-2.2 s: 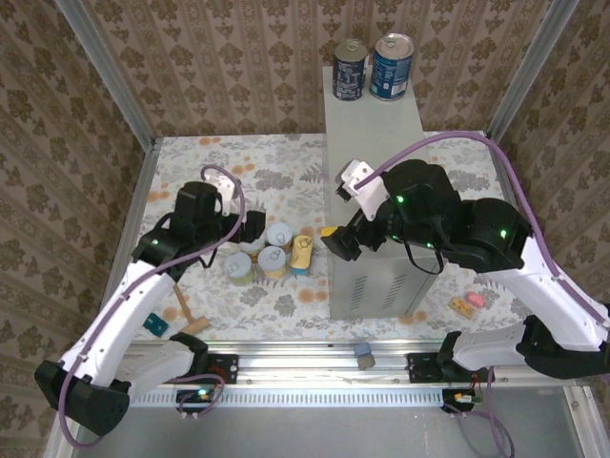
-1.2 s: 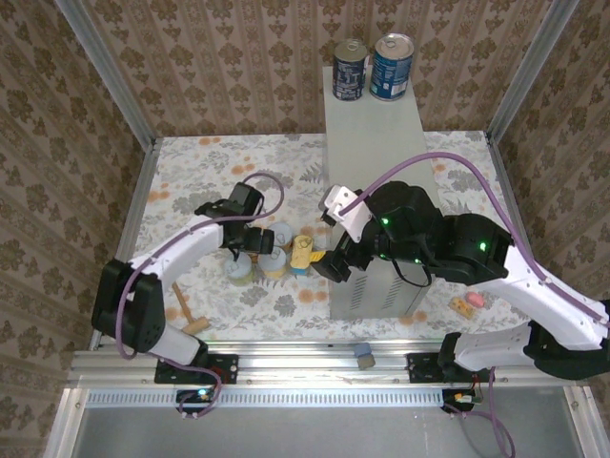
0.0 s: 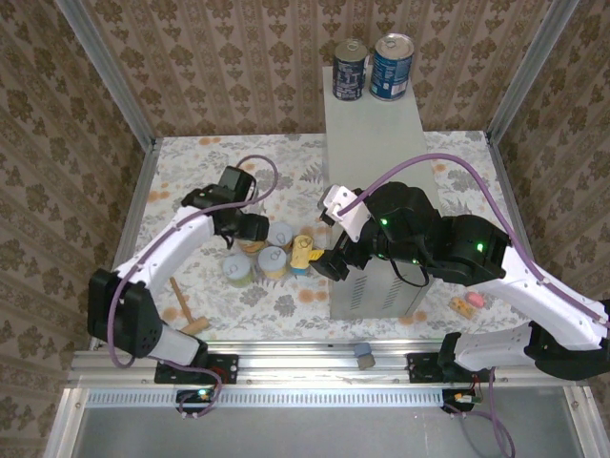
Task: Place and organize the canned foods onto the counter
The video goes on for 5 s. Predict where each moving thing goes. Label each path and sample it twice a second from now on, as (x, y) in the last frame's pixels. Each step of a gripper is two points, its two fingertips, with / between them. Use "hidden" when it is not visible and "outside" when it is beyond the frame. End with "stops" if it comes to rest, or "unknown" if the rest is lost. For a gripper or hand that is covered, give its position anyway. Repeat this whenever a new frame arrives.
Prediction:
orange can with white lid: (251, 238) (252, 211) (277, 194) (304, 189) (306, 197) (307, 206) (310, 212) (317, 208) (336, 217) (339, 217) (341, 212)
robot's left gripper: (235, 227)/(260, 231) (233, 203)/(258, 210) (258, 183)/(279, 198) (285, 174)/(304, 195) (295, 189)/(310, 214) (299, 199)/(312, 226) (297, 197)/(309, 225) (299, 191)/(313, 232) (317, 192)/(325, 234) (336, 184)/(339, 227) (344, 187)/(347, 227)
robot's right gripper: (311, 252)/(335, 210) (328, 249)/(354, 208) (363, 244)/(396, 204) (368, 251)/(400, 213) (336, 255)/(360, 209) (309, 243)/(332, 197) (298, 234)/(315, 200) (305, 232)/(324, 201) (319, 243)/(337, 212) (318, 245)/(334, 214) (317, 240)/(334, 210)

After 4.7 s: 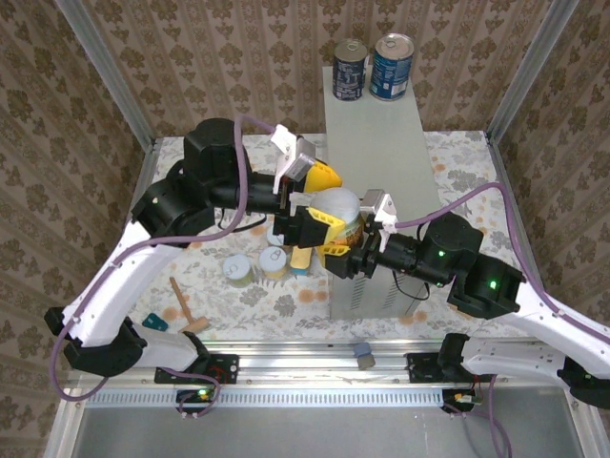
orange can with white lid: (338, 216) (342, 210) (347, 184) (353, 157) (353, 129) (353, 111) (352, 110) (350, 109) (351, 109) (353, 106) (355, 103)
robot's left gripper: (340, 186)/(343, 225) (345, 189)/(348, 227) (352, 187)/(356, 216) (349, 145)/(367, 167) (344, 111)/(365, 128) (344, 96)/(367, 114) (338, 98)/(366, 119) (331, 106)/(357, 124) (335, 110)/(358, 126) (340, 109)/(360, 123) (340, 106)/(360, 119)
robot's right gripper: (317, 243)/(333, 212) (319, 235)/(336, 206) (325, 229)/(349, 197) (381, 222)/(420, 192) (407, 214)/(452, 190) stops

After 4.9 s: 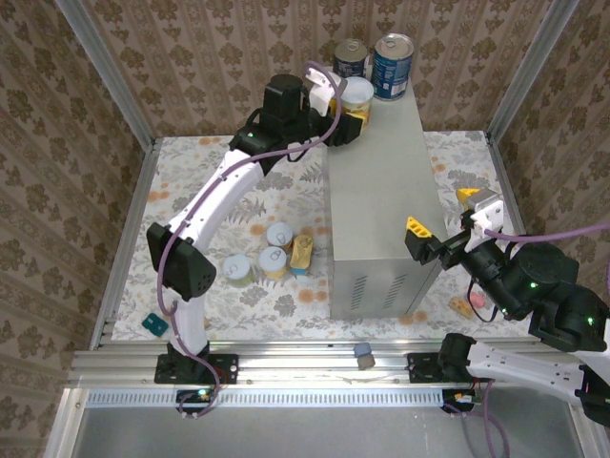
light green pull-tab can: (239, 270) (239, 270) (239, 270) (239, 270) (239, 270) (239, 270) (239, 270) (239, 270) (239, 270) (238, 263) (235, 245)
robot's left gripper: (341, 106)/(361, 120) (339, 105)/(359, 118) (338, 103)/(361, 118) (328, 110)/(356, 128) (269, 131)/(304, 151) (216, 213)/(253, 221) (200, 262)/(237, 256) (214, 269)/(248, 263) (219, 271)/(250, 263) (226, 271)/(250, 264) (216, 250)/(242, 244)
robot's right gripper: (409, 216)/(454, 192) (410, 217)/(455, 193) (410, 217)/(455, 193) (412, 217)/(457, 194) (400, 219)/(444, 194) (349, 222)/(385, 187) (286, 263)/(306, 221) (271, 284)/(286, 240) (272, 288)/(287, 245) (272, 289)/(287, 246) (280, 288)/(293, 243)

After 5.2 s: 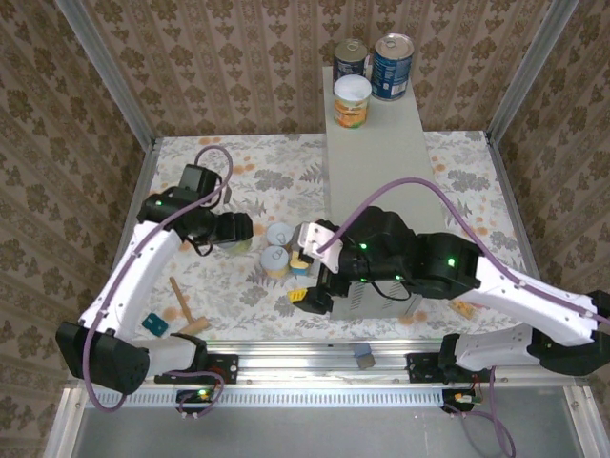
light green pull-tab can: (234, 238) (249, 240) (265, 242) (280, 244) (280, 244) (280, 244) (282, 241) (298, 231) (338, 218) (370, 220) (402, 223)
robot's left gripper: (220, 236)/(246, 232) (248, 220)/(270, 226) (268, 232)/(286, 247) (273, 235)/(290, 251) (273, 235)/(290, 251) (276, 235)/(292, 250) (276, 234)/(291, 249) (264, 218)/(284, 240) (244, 202)/(267, 222) (254, 193)/(274, 210) (263, 189)/(283, 206)
robot's right gripper: (290, 292)/(301, 244) (303, 291)/(315, 241) (295, 280)/(312, 232) (274, 276)/(292, 228) (273, 263)/(288, 228) (269, 266)/(289, 222) (271, 260)/(286, 226) (282, 249)/(300, 215) (336, 233)/(361, 204) (384, 237)/(413, 215) (390, 233)/(421, 213)

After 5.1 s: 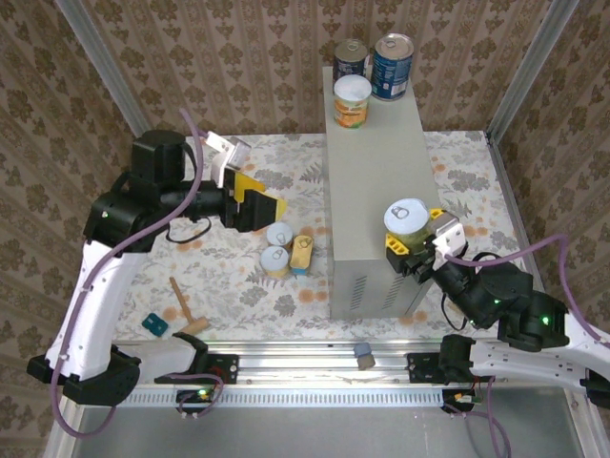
light green pull-tab can: (408, 223) (406, 222) (407, 219) (408, 215) (403, 187) (398, 158) (395, 146) (395, 145) (395, 132) (394, 117) (393, 110)
robot's left gripper: (265, 189)/(284, 206) (273, 190)/(292, 207) (280, 191)/(299, 210) (288, 193)/(306, 214) (290, 187)/(307, 212) (286, 178)/(306, 205) (293, 170)/(316, 196) (292, 174)/(314, 200) (289, 177)/(312, 203) stops
robot's right gripper: (389, 233)/(420, 212) (381, 227)/(414, 208) (381, 224)/(419, 205) (388, 231)/(425, 209) (383, 220)/(413, 203) (383, 171)/(414, 162) (376, 156)/(409, 147) (382, 163)/(413, 154) (385, 146)/(413, 139) (385, 129)/(412, 122) (384, 125)/(410, 119)

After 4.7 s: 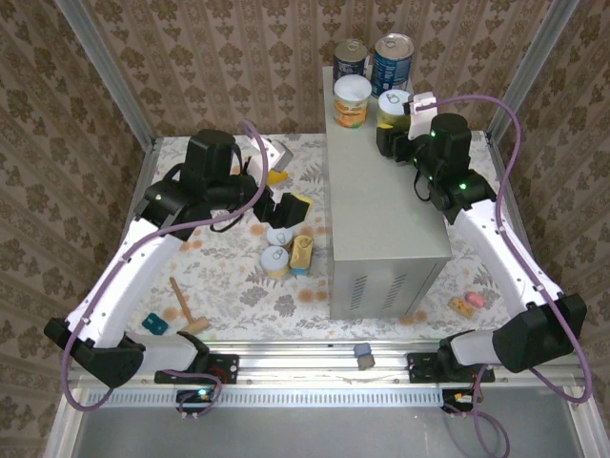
robot's left gripper: (287, 178)/(310, 204) (287, 177)/(310, 203) (285, 175)/(308, 201) (285, 175)/(308, 201) (280, 173)/(305, 199) (272, 176)/(300, 201) (270, 176)/(299, 201) (269, 178)/(297, 203) (268, 179)/(297, 204) (267, 183)/(295, 208) (263, 196)/(292, 218)
robot's right gripper: (383, 125)/(410, 119) (383, 121)/(410, 115) (383, 118)/(410, 111) (386, 125)/(424, 118) (426, 138)/(466, 140) (423, 132)/(460, 136) (418, 126)/(454, 129) (416, 122)/(451, 126) (415, 122)/(451, 125) (416, 121)/(451, 125) (413, 148)/(452, 147)

